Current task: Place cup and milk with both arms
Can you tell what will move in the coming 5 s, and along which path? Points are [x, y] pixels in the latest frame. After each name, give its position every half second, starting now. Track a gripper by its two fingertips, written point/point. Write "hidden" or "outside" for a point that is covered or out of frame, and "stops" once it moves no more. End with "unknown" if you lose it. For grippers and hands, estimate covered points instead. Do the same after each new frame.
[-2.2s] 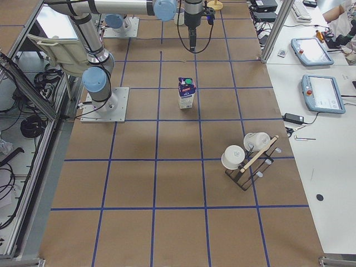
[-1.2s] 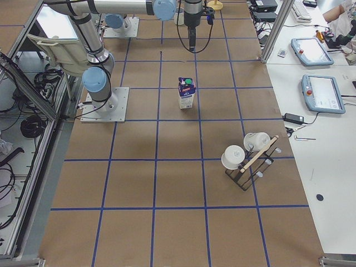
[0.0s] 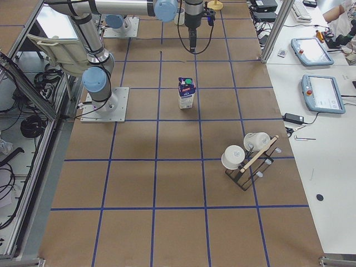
robot's left gripper: outside outside outside outside outside outside/[188, 2] [183, 9]/[185, 16] [182, 12]/[184, 19] [180, 9]/[181, 16] [178, 13]/[179, 19] [178, 16]/[178, 17]

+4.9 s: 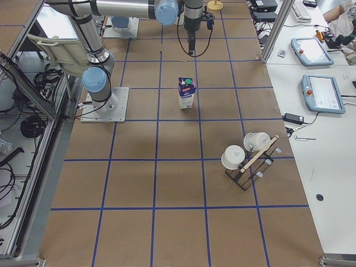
white cup: hidden hidden hidden hidden hidden [195, 43] [193, 47] [190, 52] [188, 55] stops
robot's left gripper: [178, 16]/[178, 17] [179, 16]/[179, 16] [183, 16]/[184, 16] [186, 22]/[186, 22] [192, 30]/[192, 30] [198, 39]/[198, 39] [197, 47]/[198, 48] [194, 52]/[195, 52] [193, 53]/[195, 54] [191, 48]/[200, 53] [196, 33]/[208, 37]
robot's right gripper: [190, 43]/[191, 55] [190, 43]/[190, 54] [190, 43]/[191, 55] [190, 43]/[191, 55] [190, 44]/[190, 55] [189, 44]/[190, 55] [190, 44]/[190, 55] [191, 49]/[192, 60] [198, 65]/[199, 78] [195, 75]/[196, 88] [192, 76]/[194, 88]

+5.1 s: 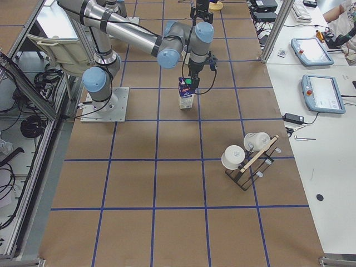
blue and white milk carton: [187, 93] [187, 93] [189, 92] [190, 91] [192, 90] [198, 77] [203, 64] [201, 62] [200, 61] stops
robot's left gripper: [195, 28]/[206, 32] [193, 9]/[203, 14] outside/[198, 1] outside outside stops
robot's right gripper: [191, 77]/[193, 89] [188, 78]/[191, 91] [186, 79]/[188, 91] [187, 83]/[187, 88] [190, 80]/[191, 85] [197, 67]/[198, 71] [203, 52]/[203, 57] [202, 50]/[202, 54] [199, 49]/[199, 53] [198, 48]/[198, 53] [200, 41]/[201, 53]

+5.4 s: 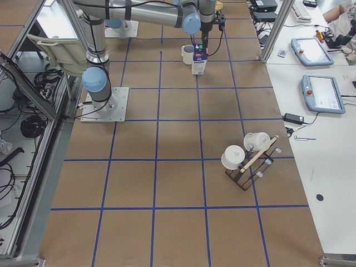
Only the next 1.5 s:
robot's right gripper: [204, 38]/[204, 50] [205, 40]/[204, 51] [197, 39]/[197, 50] [194, 37]/[195, 48]

